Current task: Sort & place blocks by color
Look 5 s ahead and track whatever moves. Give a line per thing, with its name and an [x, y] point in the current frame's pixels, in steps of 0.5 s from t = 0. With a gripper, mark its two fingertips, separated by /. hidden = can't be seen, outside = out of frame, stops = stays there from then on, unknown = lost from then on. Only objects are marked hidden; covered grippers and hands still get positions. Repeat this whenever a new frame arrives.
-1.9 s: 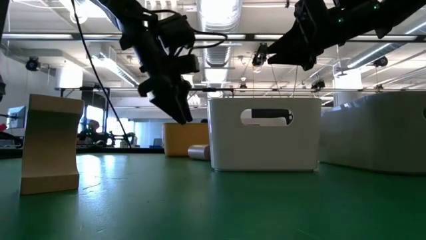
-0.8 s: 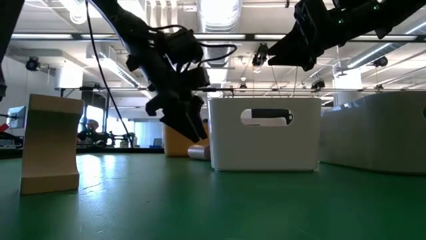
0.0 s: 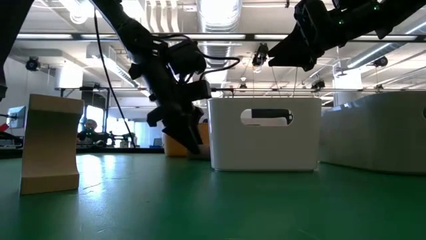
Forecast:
wooden cylinder block: [200, 153] [203, 131] [201, 97] [193, 123] hidden hidden hidden hidden hidden hidden hidden
robot's left gripper: [201, 149]/[197, 151] [205, 127]/[202, 129] [197, 94]/[198, 96] [187, 118]/[189, 120] [187, 118]/[189, 121] [192, 102]/[194, 103] [159, 71]/[164, 58] [1, 91]/[4, 82] outside outside outside
robot's right gripper: [267, 54]/[268, 62] [267, 54]/[268, 62] [268, 55]/[268, 62] [268, 56]/[268, 63] [268, 56]/[269, 63] [269, 59]/[270, 66] [270, 61]/[270, 67] [271, 62]/[270, 66] [273, 60]/[270, 65] [277, 60]/[273, 66] [277, 60]/[273, 66]

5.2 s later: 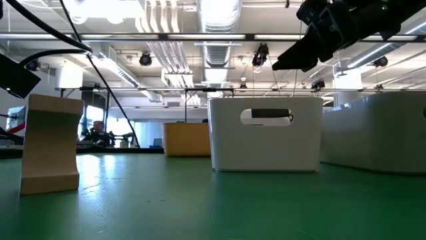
yellow block: hidden hidden [129, 29] hidden hidden hidden hidden hidden hidden [310, 69] hidden
robot's left gripper: outside outside [133, 35]/[136, 21] outside outside outside outside outside [208, 1]/outside outside [198, 1]/outside
robot's right gripper: [277, 60]/[273, 66] [277, 60]/[273, 66] [278, 34]/[270, 40] outside outside outside outside outside [244, 27]/[241, 25] [363, 79]/[353, 84] outside/[417, 124]

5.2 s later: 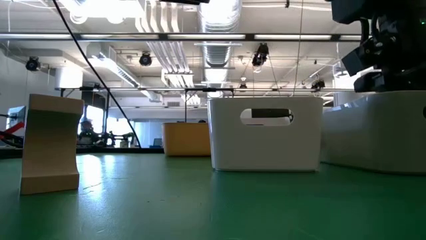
robot's left gripper: [198, 1]/outside [198, 1]/outside [198, 8]/[206, 0] outside outside outside outside [204, 2]/outside [216, 10]/outside [217, 8]/outside [193, 23]/outside
robot's right gripper: outside/[418, 130] outside/[415, 132] [391, 128]/[374, 126] [323, 80]/[316, 80] [287, 41]/[283, 43] [284, 30]/[282, 31] outside outside outside outside outside

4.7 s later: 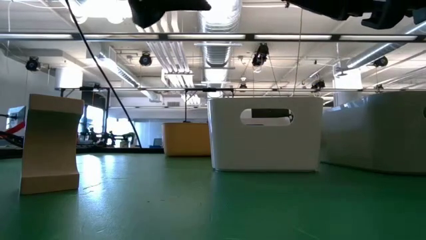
wooden arch block: [51, 144] [51, 144] [51, 144] [51, 144] [62, 144] [91, 131] [196, 50] [196, 102] [190, 117] hidden hidden
robot's left gripper: [210, 5]/outside [168, 42]/[177, 4] [98, 93]/[63, 75] [86, 111]/[34, 103] [80, 122]/[42, 121] [97, 109]/[75, 107] [187, 44]/[187, 40] [189, 91]/[193, 91] [181, 114]/[184, 115] [180, 117]/[183, 119] [181, 116]/[185, 119]
robot's right gripper: outside outside outside outside outside outside outside outside [298, 3]/[296, 4] stops

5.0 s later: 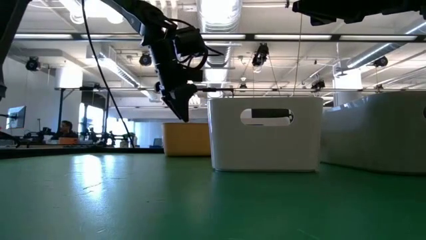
robot's left gripper: [181, 116]/[185, 119] [184, 109]/[189, 112] [194, 80]/[200, 77] [71, 74]/[78, 63] outside outside outside outside [80, 76]/[80, 70] [227, 13]/[228, 7] [238, 102]/[241, 104]
robot's right gripper: [297, 6]/[294, 7] [297, 6]/[294, 7] [298, 10]/[296, 11] [299, 15]/[297, 16] [300, 14]/[297, 15] [300, 14]/[297, 16] [300, 15]/[298, 16] [300, 15]/[298, 17] [300, 15]/[297, 16] [297, 1]/[294, 2] outside

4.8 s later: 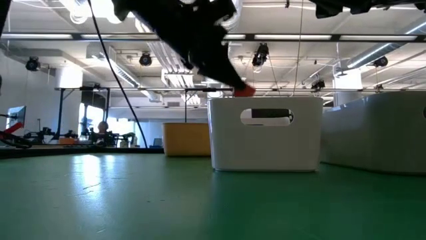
robot's left gripper: [237, 82]/[241, 83] [237, 103]/[242, 105] [229, 78]/[234, 75] outside outside outside outside outside outside outside outside
robot's right gripper: outside [304, 2]/[301, 4] [304, 10]/[301, 11] [305, 15]/[302, 16] [306, 22]/[304, 23] [307, 21]/[304, 22] [306, 19]/[303, 20] [304, 11]/[301, 12] stops

